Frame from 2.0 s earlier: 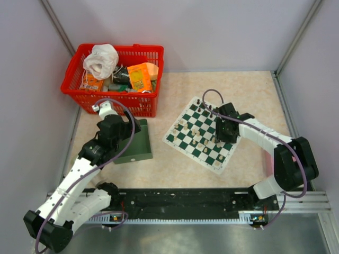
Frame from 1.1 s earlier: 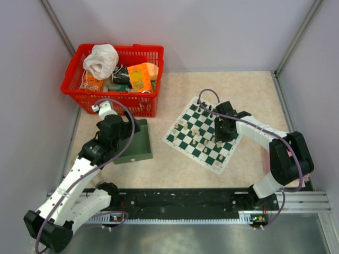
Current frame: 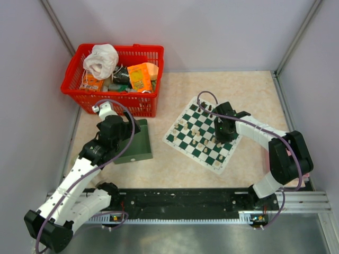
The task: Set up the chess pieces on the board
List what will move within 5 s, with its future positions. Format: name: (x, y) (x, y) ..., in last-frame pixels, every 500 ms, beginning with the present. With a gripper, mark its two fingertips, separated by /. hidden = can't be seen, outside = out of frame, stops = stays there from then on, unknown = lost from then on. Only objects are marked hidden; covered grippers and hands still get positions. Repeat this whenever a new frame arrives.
cream chess piece: (219, 144) (219, 145) (211, 152) (210, 157) stops
robot's right gripper: (217, 143)/(221, 143) (218, 144)/(220, 144) (211, 150)/(213, 150) (210, 157)/(212, 156) (210, 158)/(212, 157) (207, 157)/(216, 156) (213, 136)/(223, 136) (217, 129)/(223, 130) (218, 128)/(222, 129) (219, 129)/(220, 129) (221, 132)/(222, 132)

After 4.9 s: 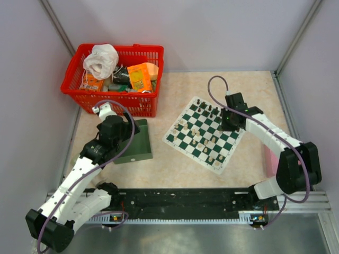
robot's right gripper: (221, 130)/(222, 130) (215, 146)/(216, 146) (215, 151)/(216, 151) (213, 151)/(217, 151) (210, 137)/(216, 137) (212, 136)/(219, 136) (206, 135)/(213, 135) (203, 138)/(209, 138) (202, 140)/(208, 140) (204, 141)/(207, 140) (206, 137)/(207, 136)

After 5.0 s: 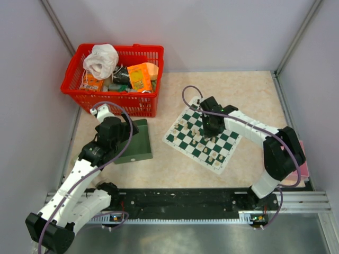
cream chess piece: (206, 139) (204, 149) (204, 154) stops
robot's left gripper: (119, 133)/(135, 124) (119, 133)/(135, 124) (120, 133)/(136, 124) (120, 133)/(136, 125) (120, 133)/(136, 124) (120, 134)/(136, 125) (118, 139)/(135, 130) (118, 139)/(134, 130) stops
robot's right gripper: (206, 137)/(207, 137) (204, 146)/(205, 145) (203, 152)/(204, 152) (203, 153)/(205, 153) (201, 154)/(206, 153) (197, 145)/(207, 143) (193, 134)/(211, 132) (194, 125)/(213, 125) (191, 129)/(204, 128) (194, 126)/(204, 125) (191, 121)/(200, 120)

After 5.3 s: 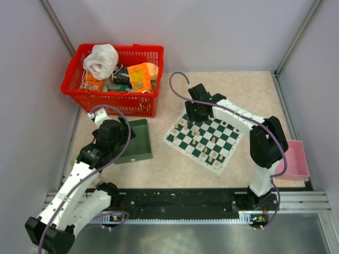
tall cream chess piece: (193, 131) (193, 131) (193, 131) (193, 131) (191, 131) (194, 139) (198, 151) stops
robot's left gripper: (115, 138)/(132, 129) (115, 138)/(132, 129) (115, 139)/(132, 129) (115, 139)/(131, 129) (115, 139)/(131, 129) (115, 138)/(131, 129) (118, 139)/(134, 129) (118, 138)/(134, 129) (119, 137)/(135, 128) (129, 135)/(145, 129) (157, 120)/(174, 123)
robot's right gripper: (189, 123)/(197, 121) (190, 129)/(196, 127) (190, 131)/(196, 129) (191, 131)/(195, 130) (190, 129)/(192, 129) (193, 135)/(195, 135) (197, 150)/(199, 150) (195, 149)/(197, 148) (195, 150)/(199, 149) (194, 141)/(203, 140) (206, 123)/(216, 124)

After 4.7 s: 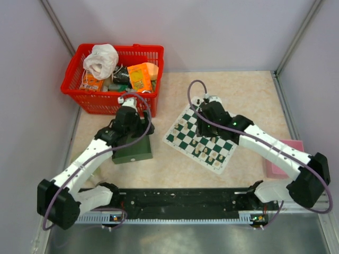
tall cream chess piece: (186, 126) (186, 126) (186, 126) hidden hidden (186, 126) (186, 126) (186, 126) hidden (189, 144) (189, 144)
robot's left gripper: (138, 131)/(154, 128) (170, 119)/(185, 123) (177, 122)/(189, 126) (178, 123)/(188, 126) (182, 122)/(190, 124) (183, 124)/(189, 126) (185, 125)/(187, 126) (186, 128)/(189, 129) (183, 133)/(186, 134) (185, 142)/(188, 142) (186, 143)/(189, 144)
robot's right gripper: (197, 131)/(207, 131) (210, 124)/(219, 125) (216, 120)/(226, 122) (217, 120)/(227, 122) (217, 120)/(227, 122) (217, 121)/(227, 123) (217, 121)/(227, 123) (217, 122)/(227, 124) (217, 122)/(227, 124) (223, 119)/(233, 122) (224, 119)/(234, 122)

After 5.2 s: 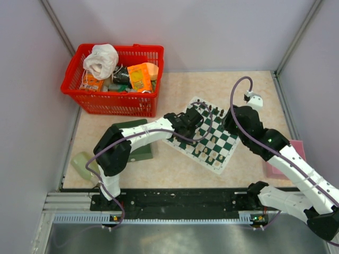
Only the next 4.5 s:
robot's left gripper: (187, 143)/(189, 143) (188, 143)/(191, 144) (188, 144)/(191, 145) (188, 145)/(192, 146) (185, 143)/(194, 146) (166, 128)/(183, 131) (144, 131)/(164, 131) (133, 134)/(152, 131) stops
robot's right gripper: (224, 119)/(234, 122) (224, 119)/(234, 122) (224, 120)/(234, 123) (223, 120)/(234, 123) (222, 121)/(233, 123) (212, 125)/(222, 126) (200, 127)/(210, 127) (208, 129)/(217, 130) (211, 136)/(218, 137) (212, 137)/(217, 138)

